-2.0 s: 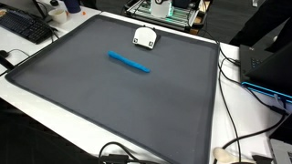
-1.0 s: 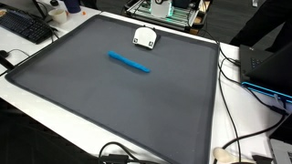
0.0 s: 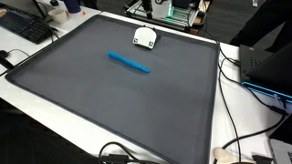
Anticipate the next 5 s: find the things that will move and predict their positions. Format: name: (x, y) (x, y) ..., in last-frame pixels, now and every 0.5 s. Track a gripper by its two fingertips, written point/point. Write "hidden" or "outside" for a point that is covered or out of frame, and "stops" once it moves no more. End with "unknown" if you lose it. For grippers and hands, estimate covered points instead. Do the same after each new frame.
white dough scraper: (145, 37) (145, 37) (145, 37) (145, 37) (145, 37) (144, 37) (142, 36) (140, 31) (140, 26) (141, 27) (141, 34)
gripper: (150, 13)/(150, 19) (151, 22)/(149, 30) (153, 26)/(150, 35) (151, 30)/(147, 38) (149, 34)/(146, 39) (147, 38)/(146, 38) (145, 38)/(145, 38) (143, 33)/(143, 34) (144, 26)/(144, 26) (146, 28)/(147, 29) (145, 36)/(145, 36)

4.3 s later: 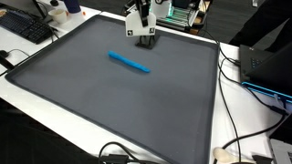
white dough scraper: (141, 24) (141, 31) (141, 38) (142, 40) (144, 47) (141, 54) (139, 62) (138, 65) stops
gripper: (145, 26)/(145, 26) (146, 33)/(146, 33) (144, 37)/(145, 38) (145, 38)/(146, 38) (146, 43)/(147, 43) (143, 50)/(144, 51) (141, 57)/(142, 57) (140, 60)/(141, 61) stops

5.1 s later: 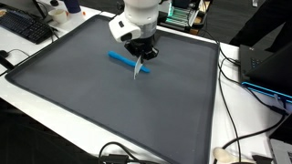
white dough scraper: (138, 67) (139, 64) (140, 62) (140, 59) (136, 57) (132, 56) (130, 56) (130, 59) (130, 62) stops
gripper: (140, 62)/(141, 62) (142, 59)/(142, 60) (142, 57)/(143, 58) (142, 54)/(143, 54) (138, 49)/(138, 50) (133, 48)/(133, 48) (133, 52)/(133, 53) (133, 56)/(133, 56) (133, 57)/(134, 57) stops

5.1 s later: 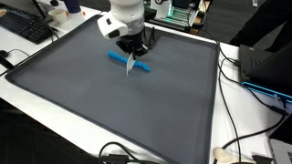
white dough scraper: (131, 63) (132, 61) (133, 58) (134, 55) (131, 51) (128, 50) (124, 53) (121, 56) (121, 58) stops
gripper: (133, 58)/(134, 59) (134, 56)/(135, 56) (135, 54)/(136, 54) (136, 50)/(136, 50) (133, 46)/(134, 46) (129, 45)/(130, 45) (126, 48)/(126, 49) (124, 52)/(125, 52) (123, 54)/(124, 54) stops

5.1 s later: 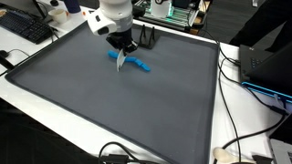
white dough scraper: (121, 59) (122, 57) (122, 55) (121, 54) (117, 51) (114, 48) (112, 47) (111, 49) (112, 51) stops
gripper: (124, 55)/(124, 55) (124, 52)/(124, 53) (124, 50)/(125, 51) (123, 49)/(124, 49) (119, 45)/(119, 45) (114, 43)/(115, 43) (113, 44)/(114, 44) (114, 46)/(114, 46) (114, 48)/(115, 48) stops

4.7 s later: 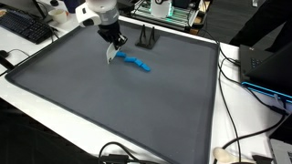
white dough scraper: (113, 51) (114, 51) (116, 48) (119, 45) (121, 41) (126, 33) (130, 26) (135, 26) (140, 28) (144, 31) (142, 33)
gripper: (116, 48)/(116, 49) (116, 47)/(117, 48) (118, 45)/(119, 45) (120, 41)/(121, 42) (123, 38)/(124, 38) (124, 32)/(125, 32) (131, 25)/(132, 25) (140, 21)/(141, 21) (146, 25)/(147, 26) (147, 31)/(147, 31) (145, 34)/(145, 35)

